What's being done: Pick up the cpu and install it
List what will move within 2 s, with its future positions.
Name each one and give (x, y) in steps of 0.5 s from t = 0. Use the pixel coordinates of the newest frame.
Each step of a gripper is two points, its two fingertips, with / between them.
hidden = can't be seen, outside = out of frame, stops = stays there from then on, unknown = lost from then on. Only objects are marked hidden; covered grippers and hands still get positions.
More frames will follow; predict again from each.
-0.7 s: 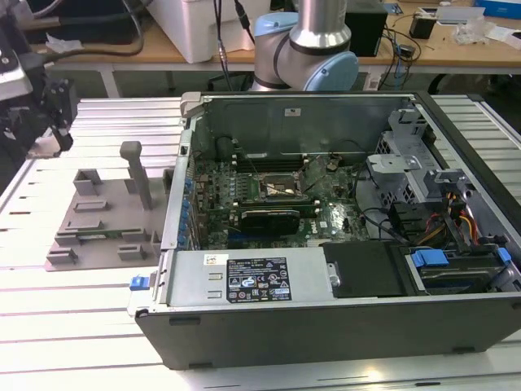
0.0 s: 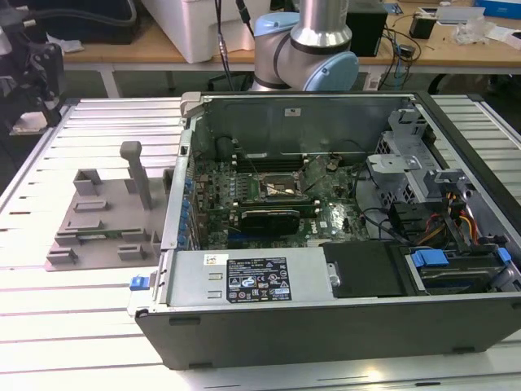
silver square CPU chip: (29, 123) (29, 122) (35, 122) (51, 121) (78, 121)
gripper: (53, 123)/(19, 124) (53, 122)/(18, 124) (58, 122)/(24, 124) (74, 122)/(40, 124) (104, 121)/(70, 123)

